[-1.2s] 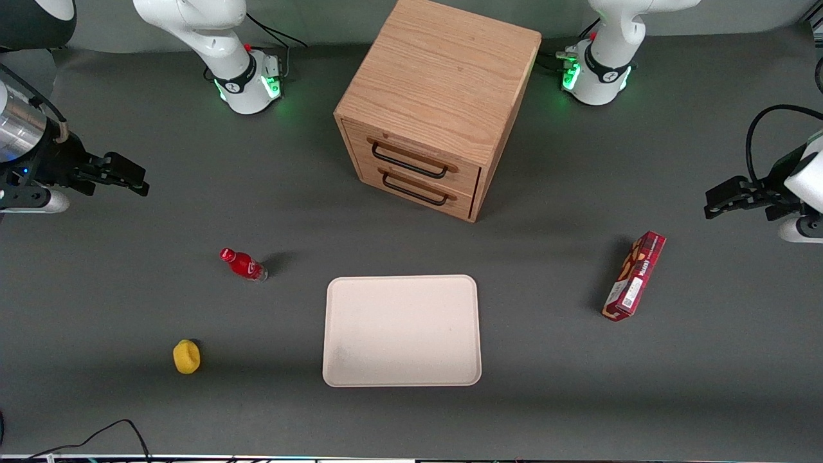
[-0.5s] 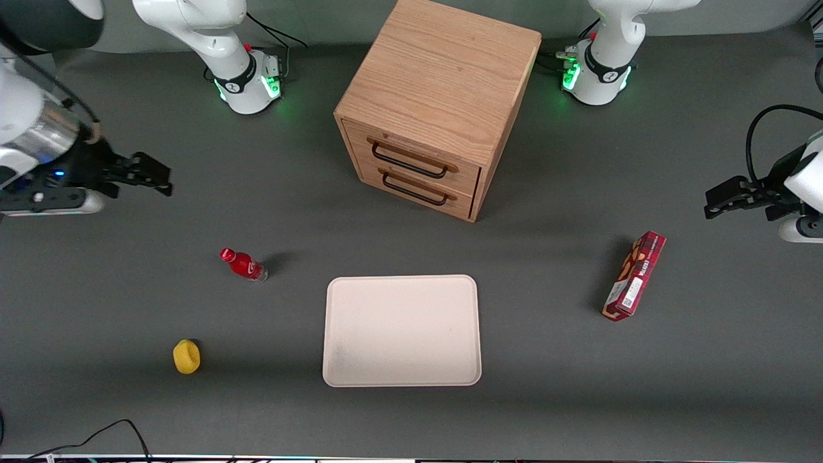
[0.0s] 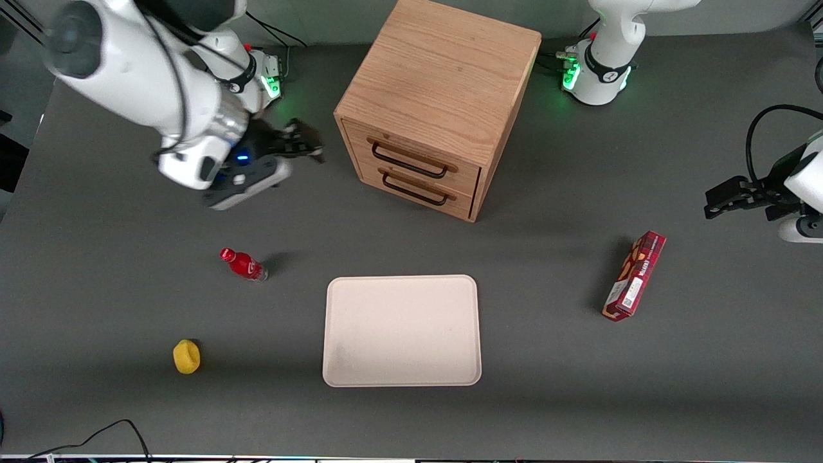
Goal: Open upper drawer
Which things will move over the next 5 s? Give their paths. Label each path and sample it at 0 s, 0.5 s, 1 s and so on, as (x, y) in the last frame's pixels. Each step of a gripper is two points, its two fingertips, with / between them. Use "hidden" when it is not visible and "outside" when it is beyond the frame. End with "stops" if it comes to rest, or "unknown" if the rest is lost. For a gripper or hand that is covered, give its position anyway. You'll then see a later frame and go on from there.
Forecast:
upper wooden drawer with black handle: (431, 109) (431, 109) (431, 109) (431, 109) (431, 109) (431, 109) (431, 109) (426, 119) (417, 141) (411, 153) (406, 165)
gripper: (275, 182)/(317, 161) (371, 185)/(404, 151) (383, 203)/(406, 165) (396, 198)/(416, 161) (393, 198)/(412, 161) (394, 200)/(413, 164) (395, 203)/(413, 168) (390, 216)/(406, 179) (374, 235)/(392, 200) (363, 245)/(383, 210) (354, 254)/(375, 220)

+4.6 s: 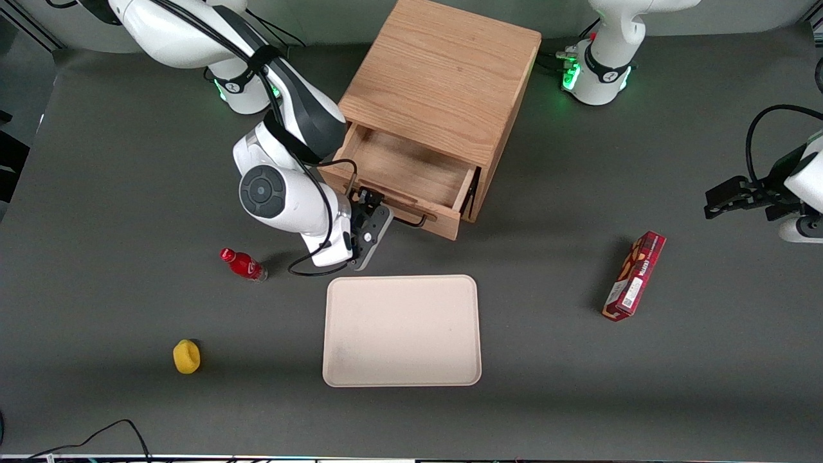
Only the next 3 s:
upper wooden drawer with black handle: (410, 156) (405, 168) (400, 178) (396, 189) stops
gripper: (362, 246)/(382, 211) (351, 257)/(373, 222) (340, 268)/(364, 234) (330, 278)/(356, 245) (326, 288)/(353, 255) (320, 299)/(348, 266) (205, 298)/(241, 269)

